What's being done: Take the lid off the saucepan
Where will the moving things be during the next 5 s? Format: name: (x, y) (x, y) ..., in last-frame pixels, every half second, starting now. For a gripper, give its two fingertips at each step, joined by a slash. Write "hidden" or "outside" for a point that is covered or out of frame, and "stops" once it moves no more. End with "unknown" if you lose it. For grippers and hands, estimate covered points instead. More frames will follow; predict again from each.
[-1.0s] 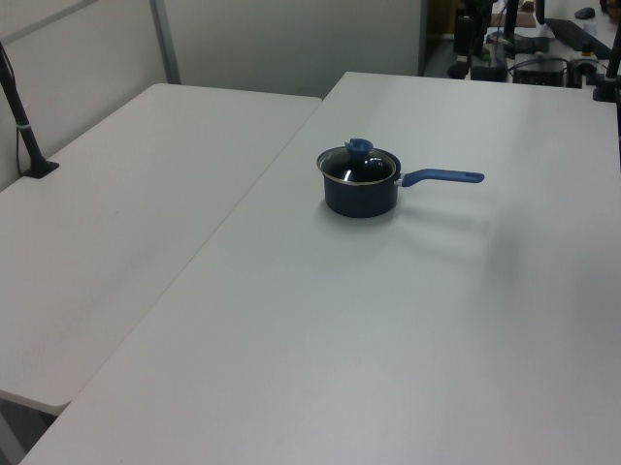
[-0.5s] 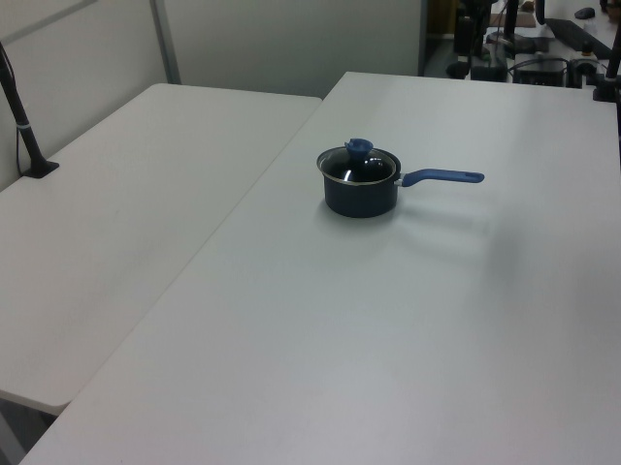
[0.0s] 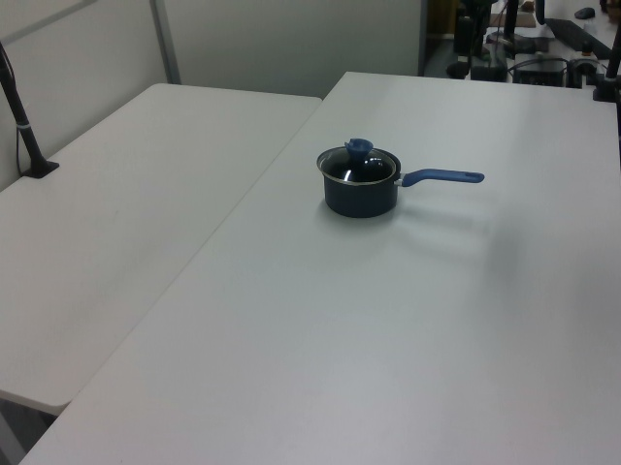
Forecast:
glass lid with blue knob: (357, 164) (357, 164) (357, 164) (357, 164) (356, 164) (353, 164) (350, 160) (383, 134) (445, 122) (471, 154) (472, 160)
gripper: (475, 56)/(463, 74) (475, 57)/(462, 74) (472, 59)/(460, 76) (420, 87)/(404, 104) (382, 134)/(356, 148) (371, 147)/(344, 159) (365, 149)/(346, 157) (380, 120)/(361, 129) (460, 93)/(447, 105) (482, 138)/(473, 152) (484, 122)/(469, 143)

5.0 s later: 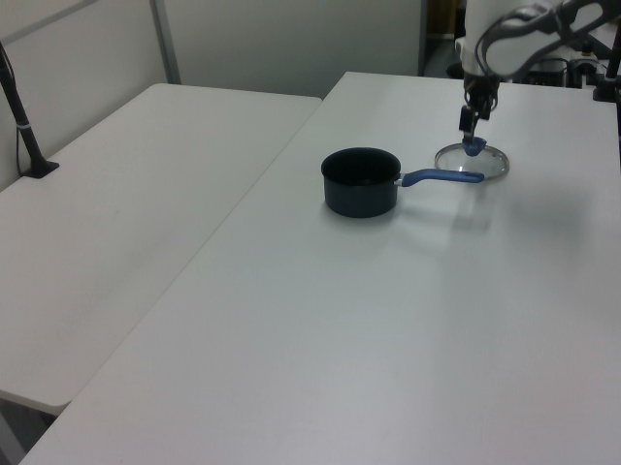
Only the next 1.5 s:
gripper: (484, 123)/(469, 144) (480, 59)/(462, 79) (481, 53)/(459, 67) (474, 59)/(461, 74)

